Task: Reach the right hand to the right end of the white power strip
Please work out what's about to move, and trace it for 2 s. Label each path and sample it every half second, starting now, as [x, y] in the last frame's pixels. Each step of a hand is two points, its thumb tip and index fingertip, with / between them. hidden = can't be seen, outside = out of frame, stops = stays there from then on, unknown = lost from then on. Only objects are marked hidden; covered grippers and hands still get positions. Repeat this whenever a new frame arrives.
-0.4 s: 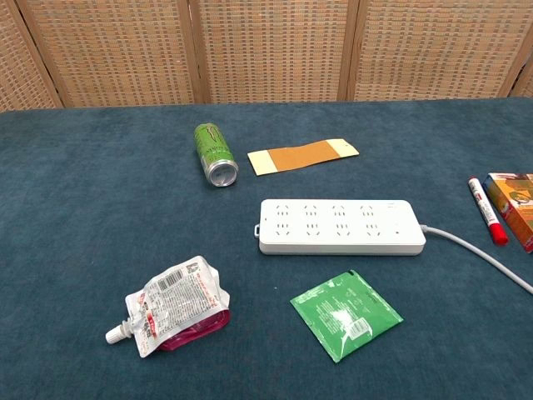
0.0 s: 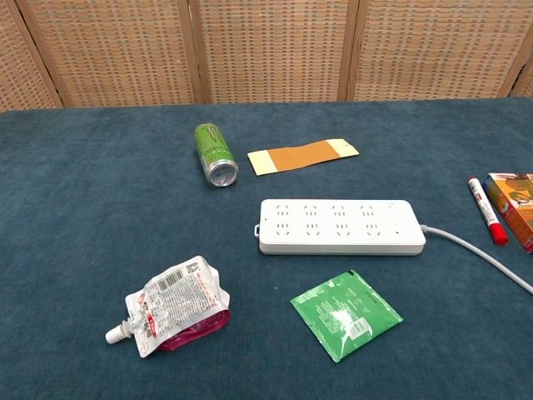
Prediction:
five-fingered robot hand: outside [501, 136]/[445, 133] [424, 186]/[388, 196] [426, 200]/[392, 211] [423, 209]/[392, 220]

